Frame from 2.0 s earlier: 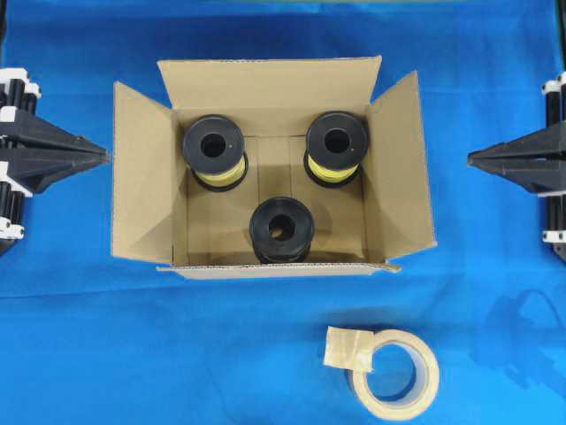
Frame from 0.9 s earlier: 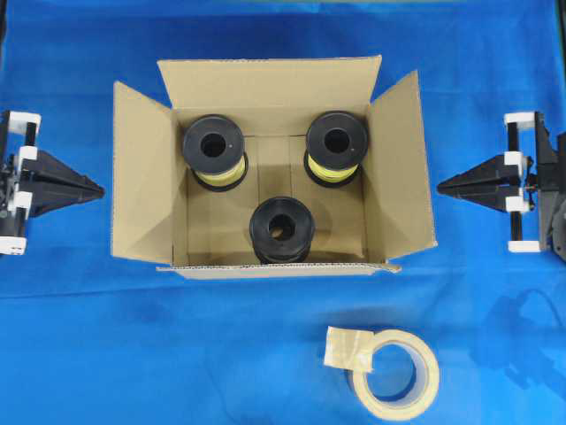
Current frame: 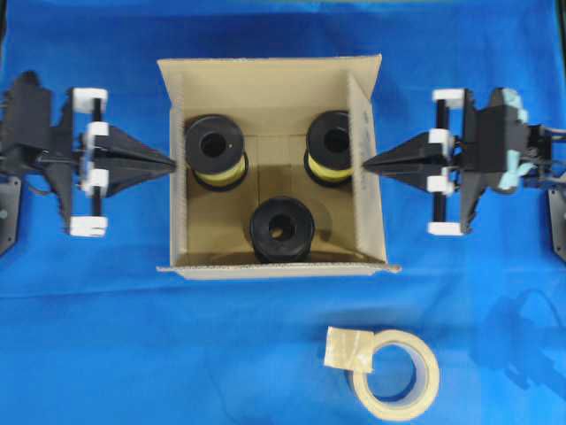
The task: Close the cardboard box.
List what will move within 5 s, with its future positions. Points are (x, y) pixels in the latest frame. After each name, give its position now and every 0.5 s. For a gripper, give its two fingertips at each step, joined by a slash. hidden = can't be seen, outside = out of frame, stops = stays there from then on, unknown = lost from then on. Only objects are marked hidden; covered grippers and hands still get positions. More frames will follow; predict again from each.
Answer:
cardboard box: (274, 170) (274, 170) (274, 168) (274, 157) (274, 151) stops
robot's left gripper: (171, 165)/(171, 169) (243, 150)/(244, 154) (258, 160)/(259, 163) (294, 111)/(295, 114) (313, 94)/(314, 97) (308, 102)/(309, 105) (308, 103)/(309, 106) (307, 107)/(308, 111) (306, 112)/(307, 115) (306, 114)/(307, 117) (307, 118)/(308, 121)
robot's right gripper: (369, 170)/(369, 163) (311, 164)/(312, 157) (310, 170)/(310, 163) (310, 169)/(311, 163) (310, 171)/(311, 164) (310, 170)/(311, 164) (322, 162)/(323, 155) (379, 258)/(377, 249) (383, 321)/(380, 313) (367, 251)/(365, 243) (357, 213)/(357, 206)

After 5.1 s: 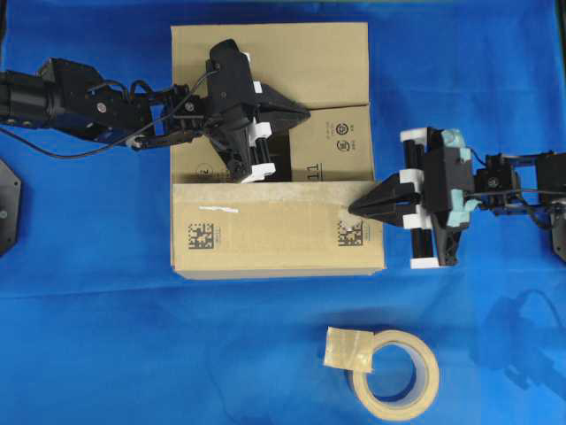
cardboard box: (274, 151) (274, 151) (274, 151) (274, 151) (274, 151) (274, 153) (274, 158) (275, 172) (277, 189) stops
robot's left gripper: (307, 118)/(307, 121) (307, 118)/(308, 121) (298, 83)/(299, 87) outside outside (259, 8)/(260, 12) (252, 20)/(253, 24) (254, 89)/(255, 92) (256, 142)/(257, 146) (234, 165)/(235, 168) (231, 164)/(232, 167)
robot's right gripper: (354, 215)/(354, 208) (353, 215)/(353, 208) (352, 214)/(352, 208) (351, 214)/(351, 207) (350, 214)/(350, 207) (350, 212)/(350, 206) (350, 210)/(350, 204) (349, 205)/(349, 198) (349, 203)/(349, 196) (349, 202)/(349, 195) (350, 184)/(351, 178)

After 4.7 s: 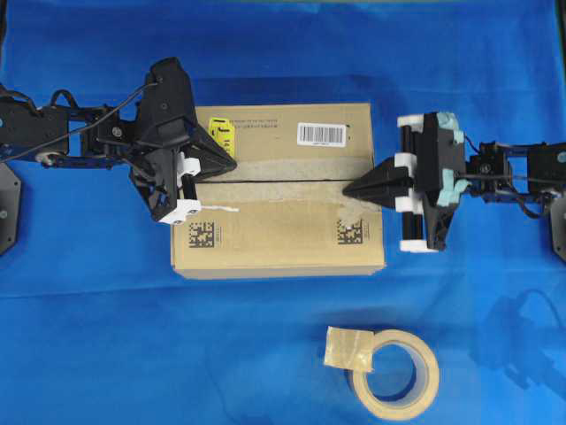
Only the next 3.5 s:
robot's left gripper: (232, 164)/(232, 167) (233, 164)/(233, 167) (224, 166)/(224, 170) (197, 168)/(198, 172) (197, 184)/(197, 187) stops
robot's right gripper: (348, 194)/(348, 187) (352, 184)/(353, 177) stops

